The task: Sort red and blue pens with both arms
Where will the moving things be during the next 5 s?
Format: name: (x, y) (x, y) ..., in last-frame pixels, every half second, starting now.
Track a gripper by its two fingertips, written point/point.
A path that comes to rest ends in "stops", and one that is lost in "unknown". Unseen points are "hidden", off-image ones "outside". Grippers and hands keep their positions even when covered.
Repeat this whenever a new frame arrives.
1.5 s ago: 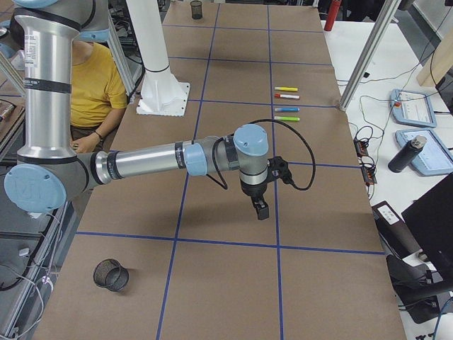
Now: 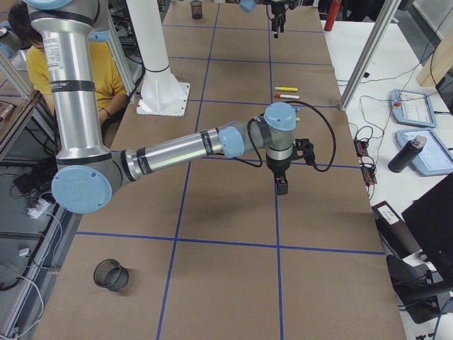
white pen with red cap: (287, 96) (287, 96) (287, 96) (287, 96) (287, 96) (287, 96) (287, 96) (287, 94) (288, 90) (289, 85) (286, 66)
robot's left gripper: (281, 36)/(276, 41) (282, 61)/(279, 68) (284, 81)/(282, 89) (284, 89)/(282, 98) (281, 95)/(280, 100) (280, 95)/(279, 99) (279, 95)/(278, 99) (278, 96)/(277, 98) (278, 93)/(277, 95) (279, 86)/(278, 88) (276, 64)/(275, 66)

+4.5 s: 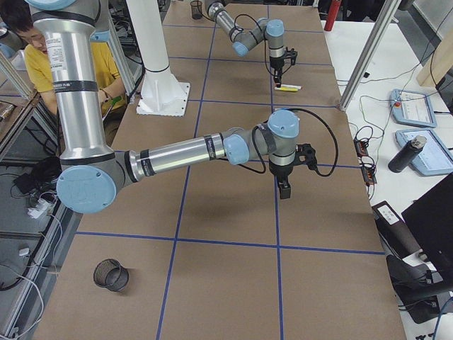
white pen with red cap: (289, 86) (286, 67) hidden hidden hidden hidden hidden hidden hidden (196, 2) (196, 3)
robot's left gripper: (279, 87)/(278, 89) (276, 66)/(276, 68) (268, 33)/(267, 35) (262, 5)/(261, 7) outside outside outside outside outside outside outside

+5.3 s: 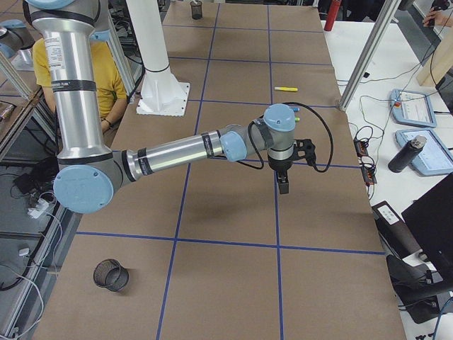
robot's right gripper: (279, 172)/(283, 193) (280, 171)/(284, 192) (280, 171)/(284, 191) (279, 173)/(283, 193) (279, 174)/(282, 194) (280, 167)/(281, 188) (281, 132)/(280, 150) (275, 105)/(272, 119) (280, 99)/(279, 111) (279, 98)/(278, 110) (276, 104)/(275, 112)

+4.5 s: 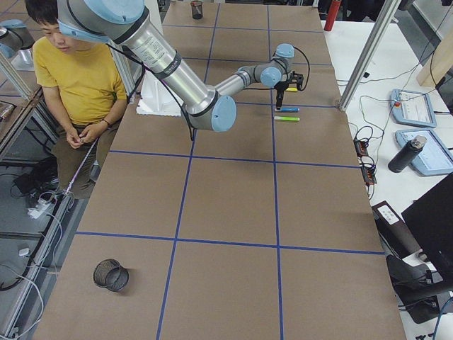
blue pen: (287, 110) (287, 110) (287, 110) (287, 110) (292, 102) (298, 94) (304, 98) (310, 120) (316, 142) (295, 183) (263, 224)
robot's right gripper: (280, 98)/(278, 110) (276, 103)/(275, 112) (276, 108)/(275, 114) (275, 109)/(275, 113) (277, 107)/(277, 109) (285, 95)/(285, 97) (289, 90)/(289, 92) (295, 115)/(295, 117) (298, 145)/(298, 148) (283, 184)/(283, 188) (247, 220)/(247, 225)

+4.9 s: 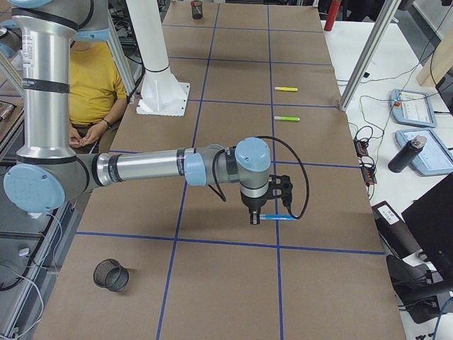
blue pen: (275, 217) (220, 245) (173, 263) (147, 260) (137, 254) (128, 252) (120, 253) (117, 255) (114, 260) (112, 267) (111, 271)
robot's right gripper: (258, 213)/(258, 218) (202, 240)/(201, 245) (156, 246)/(153, 250) (143, 238)/(139, 240) (139, 230)/(136, 230) (132, 229)/(130, 228) (121, 233)/(119, 231) (120, 235)/(118, 234) (121, 237)/(119, 235) (116, 242)/(110, 238) (110, 250)/(97, 245)

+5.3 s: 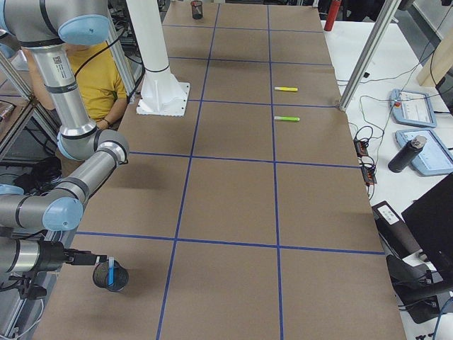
robot's right gripper: (106, 259)/(91, 256) (116, 272)/(94, 276) (166, 263)/(141, 281) (208, 243)/(191, 269) (231, 227)/(223, 254) (236, 222)/(233, 246) (231, 225)/(228, 249) (226, 227)/(222, 251) stops

